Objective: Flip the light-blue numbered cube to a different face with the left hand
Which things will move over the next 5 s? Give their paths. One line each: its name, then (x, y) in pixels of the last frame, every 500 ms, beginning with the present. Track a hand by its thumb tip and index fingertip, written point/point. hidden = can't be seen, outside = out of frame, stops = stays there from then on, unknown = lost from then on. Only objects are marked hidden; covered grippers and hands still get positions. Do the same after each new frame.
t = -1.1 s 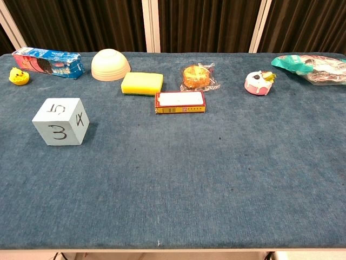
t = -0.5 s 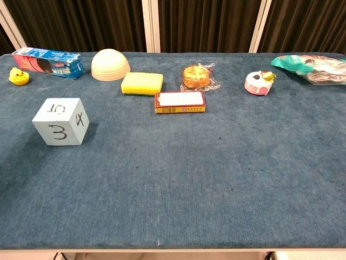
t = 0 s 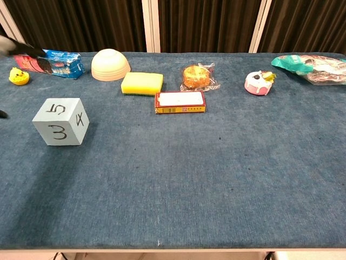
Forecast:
light-blue numbered cube: (61, 121) (61, 121) (67, 115) (86, 102) (99, 103) (90, 111) (85, 113) (85, 113) (85, 112) (92, 103) (103, 87)
left robot hand: (7, 116)/(45, 54) (65, 129)/(93, 79) (69, 130)/(89, 87) (90, 114)/(98, 79) (101, 113)/(104, 80) (82, 121)/(90, 73) (70, 122)/(86, 67) (83, 124)/(96, 73) (93, 124)/(98, 84) (98, 114)/(99, 77) (106, 99)/(105, 58)

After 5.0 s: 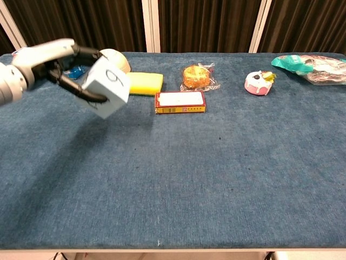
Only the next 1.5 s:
light-blue numbered cube: (103, 87) (106, 112) (91, 115) (90, 116)
left robot hand: (106, 99)/(105, 58) (108, 125)/(112, 88) (85, 127)/(101, 71) outside

